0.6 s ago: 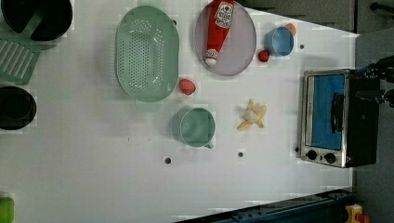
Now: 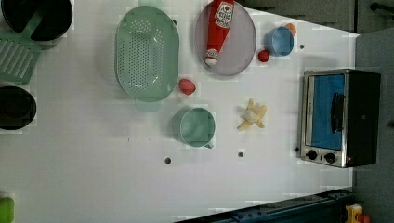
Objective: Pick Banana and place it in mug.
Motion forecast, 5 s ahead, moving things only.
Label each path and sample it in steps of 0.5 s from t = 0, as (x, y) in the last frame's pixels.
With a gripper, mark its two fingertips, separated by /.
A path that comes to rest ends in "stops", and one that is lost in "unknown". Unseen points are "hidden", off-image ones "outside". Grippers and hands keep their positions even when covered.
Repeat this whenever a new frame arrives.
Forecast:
peeled toy banana: (252, 115) (252, 115) (252, 115) (253, 115) (256, 114) (262, 107) (298, 99) (324, 110) (254, 127) (236, 124) (217, 122)
robot gripper: outside (273, 120)/(288, 140) (264, 115)/(278, 134) (250, 112)/(263, 128) (245, 121)/(255, 132) (253, 117)/(259, 124) (287, 112)/(294, 119) (313, 125)/(321, 135) (243, 147)/(253, 155) (225, 140)/(234, 149) (207, 133)/(216, 144)

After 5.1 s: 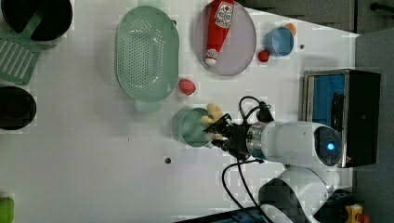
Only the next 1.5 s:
peeled toy banana: (213, 121) (207, 123) (200, 124) (194, 126)
robot gripper: (203, 131)/(211, 142) (256, 122)/(266, 139) (309, 112)/(320, 137) (363, 103)/(375, 134)

